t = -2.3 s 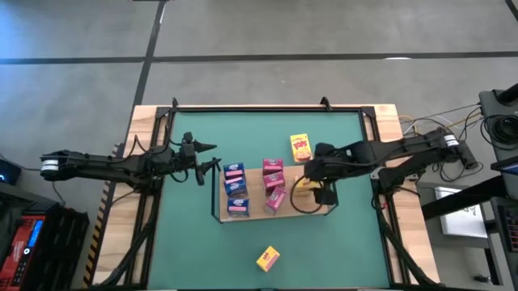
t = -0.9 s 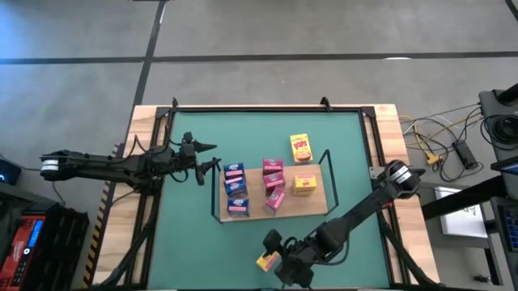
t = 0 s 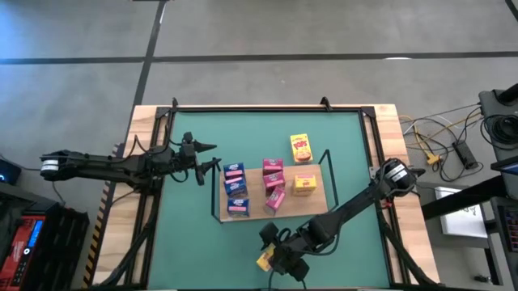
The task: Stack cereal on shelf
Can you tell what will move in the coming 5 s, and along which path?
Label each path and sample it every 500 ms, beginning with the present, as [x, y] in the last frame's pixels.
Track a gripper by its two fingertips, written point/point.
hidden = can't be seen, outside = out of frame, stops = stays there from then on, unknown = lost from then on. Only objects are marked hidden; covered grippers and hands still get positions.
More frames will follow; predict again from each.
yellow cereal box: [268, 259] [270, 260] [280, 246] [297, 224] [306, 212] [309, 207] [307, 207] stops
robot's right gripper: [275, 269]/[261, 251] [274, 266]/[265, 255] [282, 253]/[278, 243] [298, 231]/[296, 219] [309, 217]/[308, 206] [310, 213]/[309, 202] [308, 214]/[307, 203] [307, 213]/[306, 200] [304, 213]/[303, 197] [300, 211]/[299, 193] [290, 215]/[284, 197]

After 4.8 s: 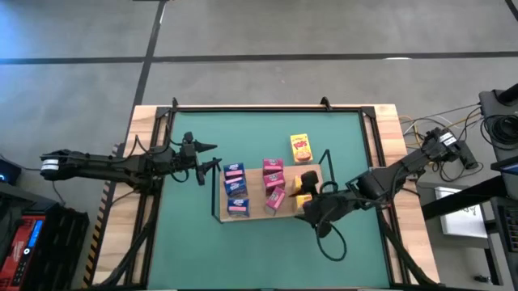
robot's right gripper: [295, 215]/[290, 197] [283, 216]/[277, 199] [275, 214]/[268, 198] [276, 211]/[269, 196] [276, 210]/[269, 196] [272, 209]/[267, 195] [266, 206]/[263, 192] [267, 204]/[264, 189] [286, 187]/[284, 172] [299, 129]/[308, 120] [291, 129]/[302, 126]

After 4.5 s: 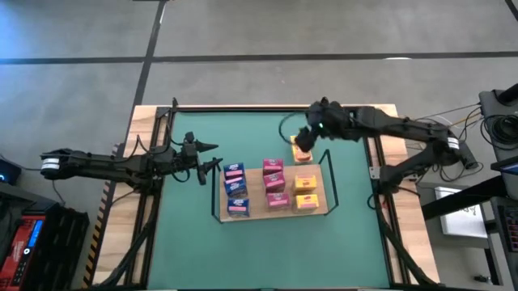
robot's right gripper: [299, 129]/[308, 120] [291, 129]/[302, 126] [293, 131]/[304, 131] [291, 135]/[308, 133] [290, 138]/[307, 135] [290, 136]/[307, 133] [287, 138]/[304, 136] [288, 137]/[305, 135] [287, 137]/[304, 134] [286, 139]/[303, 136] [287, 140]/[299, 137]

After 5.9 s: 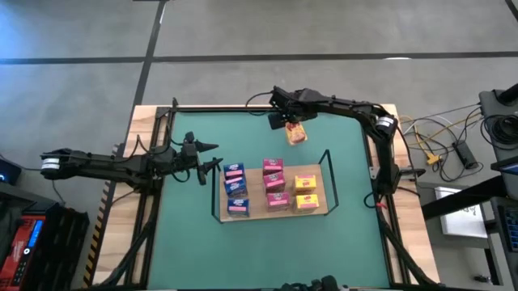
yellow Pops cereal box: [295, 131] [294, 128] [294, 125] [296, 123] [297, 126] [299, 131] [300, 131] [303, 127] [310, 124] [316, 125] [321, 126]
robot's right gripper: [282, 120]/[293, 117] [279, 115]/[291, 111] [280, 110]/[291, 105] [284, 109]/[294, 103] [290, 115]/[299, 109] [293, 123]/[301, 117] [292, 125]/[301, 118] [297, 119]/[305, 112] [304, 117]/[312, 110] [310, 117]/[319, 112] [313, 118]/[324, 113]

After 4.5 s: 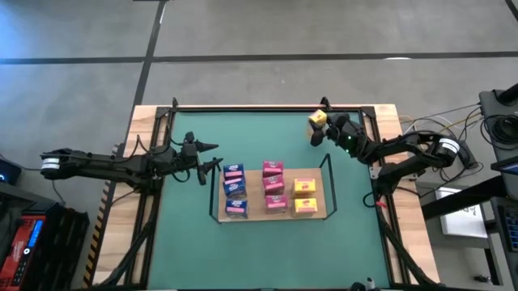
robot's right gripper: [310, 117]/[319, 112] [313, 118]/[324, 113] [313, 118]/[325, 112] [310, 120]/[323, 112] [318, 114]/[332, 110] [328, 111]/[344, 115] [322, 110]/[336, 121] [316, 120]/[328, 133] [318, 119]/[330, 132] [316, 121]/[328, 133] [318, 123]/[326, 130]

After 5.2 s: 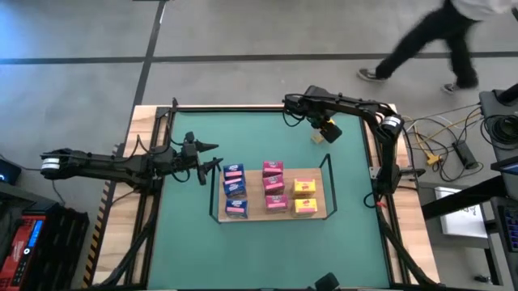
yellow Pops cereal box: [323, 130] [315, 134] [308, 140] [302, 145] [299, 153] [299, 158] [300, 160] [305, 162] [306, 166] stops
robot's right gripper: [319, 124]/[325, 130] [314, 129]/[316, 133] [306, 137]/[307, 142] [302, 141]/[304, 146] [300, 148]/[301, 153] [299, 152]/[301, 157] [299, 155]/[301, 160] [306, 155]/[308, 161] [308, 161]/[311, 166] [309, 167]/[311, 172] [308, 168]/[310, 173]

